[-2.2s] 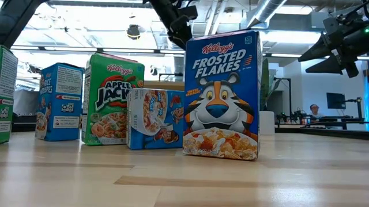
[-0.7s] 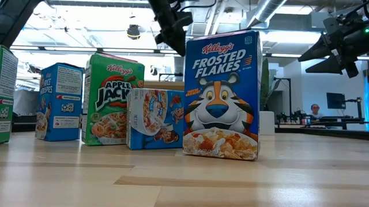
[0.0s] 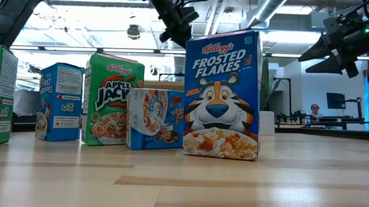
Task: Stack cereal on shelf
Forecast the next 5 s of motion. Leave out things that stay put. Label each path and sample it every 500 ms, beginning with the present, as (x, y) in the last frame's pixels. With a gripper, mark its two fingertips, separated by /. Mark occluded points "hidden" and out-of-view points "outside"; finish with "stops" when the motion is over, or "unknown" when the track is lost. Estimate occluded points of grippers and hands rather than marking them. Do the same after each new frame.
robot's left gripper: (192, 49)/(192, 49) (177, 25)/(177, 25) outside (208, 20)/outside (210, 7)/outside (226, 5)/outside (224, 11)/outside (217, 27)/(232, 9) (220, 32)/(235, 10) outside (170, 8)/outside

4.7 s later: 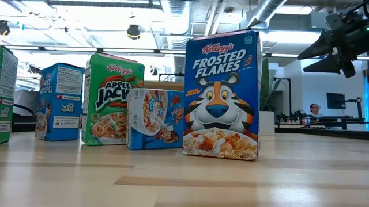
Frosted Flakes cereal box: (222, 95) (222, 95) (222, 95) (222, 95) (222, 95) (236, 77) (223, 45) (211, 42) (207, 50) (206, 54) (205, 58)
robot's left gripper: outside (203, 6)/outside (226, 38)/(224, 11) (219, 55)/(214, 33) (215, 64)/(211, 51) (218, 59)/(216, 49) (215, 13)/(215, 2) (206, 24)/(210, 20) (200, 36)/(204, 33) (198, 40)/(201, 38) (198, 46)/(201, 43)

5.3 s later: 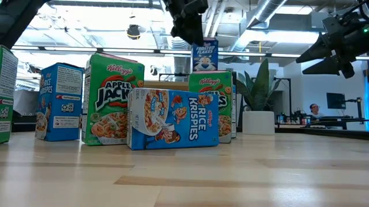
robot's left gripper: (199, 47)/(202, 44) (198, 47)/(202, 45) (197, 48)/(201, 46) (196, 47)/(201, 45) (189, 31)/(194, 28) (186, 46)/(186, 46) (190, 51)/(190, 51) (189, 52)/(189, 52) (194, 49)/(194, 49) (191, 39)/(191, 39) (212, 7)/(211, 2)

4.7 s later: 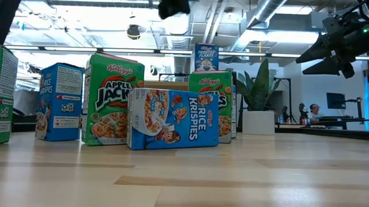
blue Rice Krispies box: (217, 104) (217, 104) (217, 104) (217, 104) (217, 104) (217, 103) (215, 97) (194, 74) (168, 46) (167, 57) (173, 68)
robot's left gripper: (190, 13)/(190, 12) (220, 31)/(218, 25) (218, 72)/(212, 73) (217, 83)/(210, 83) (214, 94)/(206, 93) (211, 94)/(206, 94) (210, 86)/(208, 85) (178, 43)/(178, 35) (158, 26)/(159, 23) (161, 46)/(162, 45) (170, 61)/(169, 61)

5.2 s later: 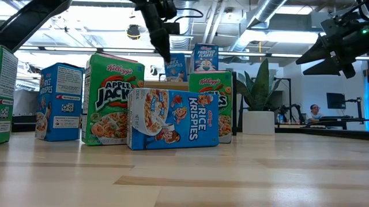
robot's left gripper: (170, 61)/(170, 61) (171, 61)/(170, 61) (170, 61)/(170, 61) (169, 60)/(169, 62) (171, 59)/(170, 61) (167, 43)/(167, 46) (166, 17)/outside (184, 30)/(186, 13) (185, 76)/(194, 66) (203, 88)/(216, 82) (204, 104)/(217, 102)

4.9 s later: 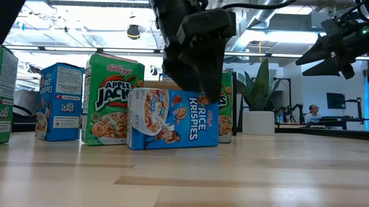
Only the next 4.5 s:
blue Rice Krispies box: (172, 119) (171, 119) (171, 118) (173, 111) (185, 67) (195, 0) hidden (169, 26) (166, 39) (165, 40)
robot's left gripper: (203, 104)/(216, 102) (205, 105)/(215, 103) (207, 105)/(215, 103) (205, 106)/(212, 103) (229, 61)/(238, 53) outside outside (164, 10)/(167, 6) (170, 23)/(170, 19) (158, 21)/(158, 18)

